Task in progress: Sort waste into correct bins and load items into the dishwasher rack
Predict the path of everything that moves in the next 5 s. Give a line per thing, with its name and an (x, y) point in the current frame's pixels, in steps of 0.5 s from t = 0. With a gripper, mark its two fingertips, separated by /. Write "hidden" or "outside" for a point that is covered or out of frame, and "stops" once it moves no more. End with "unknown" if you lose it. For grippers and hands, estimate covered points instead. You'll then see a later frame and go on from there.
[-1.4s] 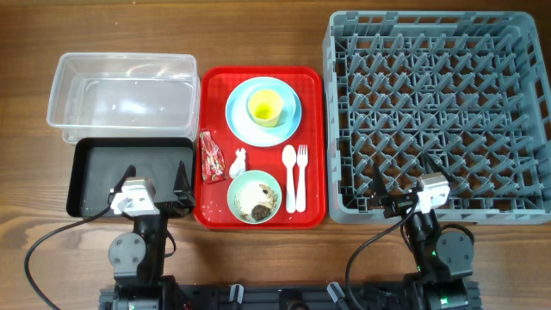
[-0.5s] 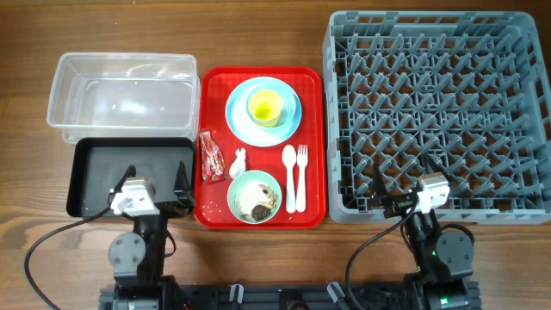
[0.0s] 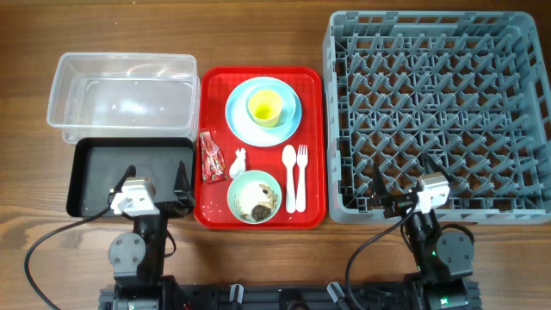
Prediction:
robot's left gripper: (134, 166)/(180, 163) (134, 166)/(180, 163) (139, 166)/(183, 162) (151, 165)/(192, 167) (156, 133)/(198, 120) (205, 151)/(211, 149) (213, 154)/(224, 152) (208, 163)/(222, 159) (203, 167)/(218, 163) (203, 161)/(218, 157) (201, 159)/(221, 154)

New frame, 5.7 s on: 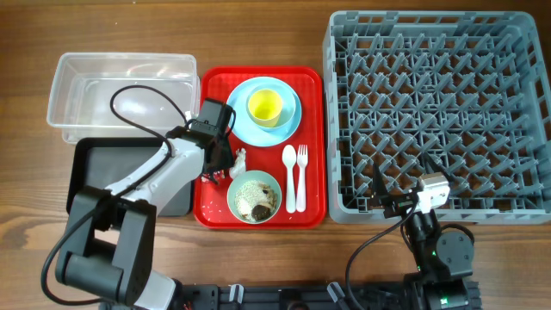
red candy wrapper: (212, 158) (212, 158) hidden hidden hidden (143, 98) (136, 100) (130, 101) stops
mint green bowl: (254, 196) (254, 196) (254, 196) (254, 196) (254, 196) (254, 196) (254, 196) (254, 196) (254, 196) (254, 196) (238, 195)
robot's left gripper: (202, 163)/(223, 158) (207, 160)/(220, 157) (221, 158)/(221, 158) (203, 99)/(203, 99) (126, 93)/(133, 87) (141, 90)/(163, 76) (232, 169)/(248, 167) (281, 203)/(295, 207) (274, 202)/(288, 207) (273, 196)/(286, 200) (271, 199)/(276, 201)

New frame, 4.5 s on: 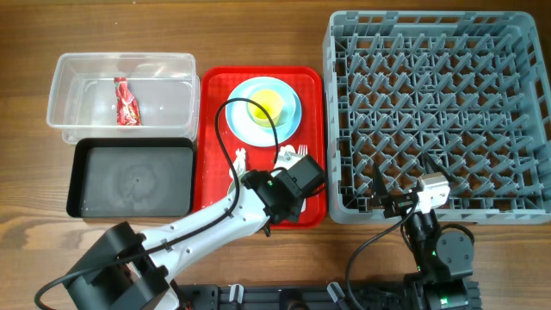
mint green bowl: (254, 196) (238, 195) (227, 194) stops
robot's left gripper: (273, 196)/(286, 200) (271, 199)/(276, 201) (240, 205)/(251, 210) (236, 179)/(256, 182) (250, 192)/(263, 194) (249, 193)/(261, 196) (237, 178)/(266, 182) (203, 146)/(233, 146) (215, 157)/(242, 158) (218, 162)/(239, 163) (224, 146)/(225, 146)

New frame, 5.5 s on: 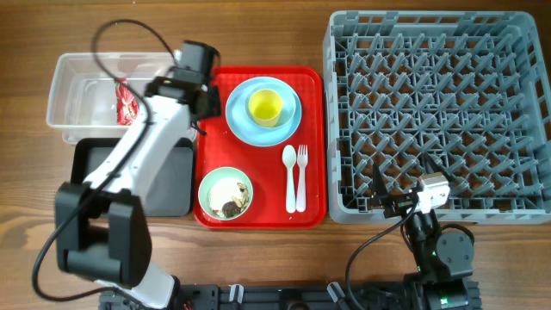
mint green bowl: (226, 193) (226, 193) (226, 193) (226, 193) (226, 193) (226, 193) (226, 193) (226, 193) (226, 193) (226, 193) (209, 179)
robot's left gripper: (196, 101)/(197, 101) (153, 83)/(167, 78) (177, 96)/(178, 95) (179, 98)/(187, 96) (186, 112)/(192, 109) (249, 162)/(249, 162) (245, 175)/(251, 175) (247, 195)/(258, 195) (247, 195)/(256, 195) (246, 196)/(254, 196) (253, 184)/(253, 184)

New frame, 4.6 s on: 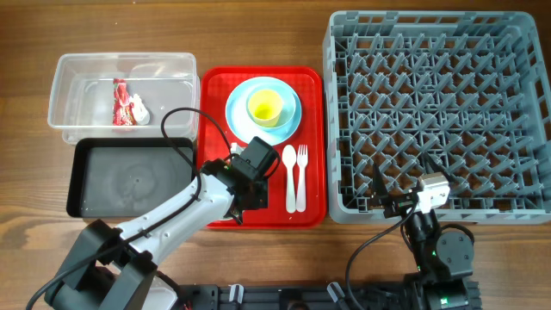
mint green bowl: (226, 193) (203, 174) (170, 161) (139, 153) (132, 147) (123, 145) (122, 145) (136, 148) (198, 167) (237, 183) (231, 179)
rice and food scraps: hidden hidden (170, 166) (134, 172) (128, 184) stops
robot's left gripper: (248, 197)/(251, 197) (255, 174)/(255, 174) (181, 145)/(181, 145) (138, 132)/(138, 132) (121, 134)/(121, 134) (114, 136)/(114, 136) (114, 138)/(114, 138) (119, 139)/(119, 139) (222, 150)/(222, 150) (261, 188)/(261, 188) (250, 175)/(259, 174)

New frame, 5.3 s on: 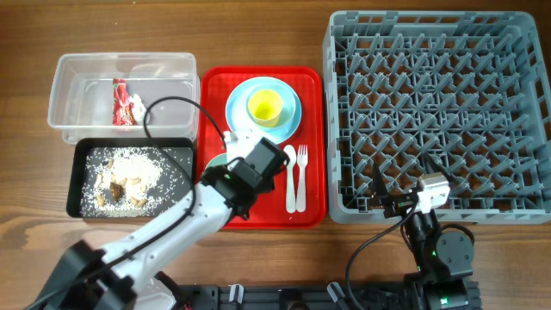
white plastic spoon: (289, 177) (289, 177) (289, 177) (289, 177) (289, 177) (289, 177) (289, 177) (289, 177) (288, 173) hidden (380, 112)
robot's left gripper: (230, 172)/(261, 168) (155, 134)/(195, 109) stops
robot's right gripper: (376, 164)/(423, 154) (376, 164)/(422, 154) (377, 162)/(404, 162) (358, 110)/(396, 119) (294, 150)/(296, 150) (273, 174)/(286, 172) (280, 171)/(293, 170) (285, 172)/(292, 172) (285, 163)/(287, 163) (350, 105)/(352, 105) (374, 104)/(377, 104)

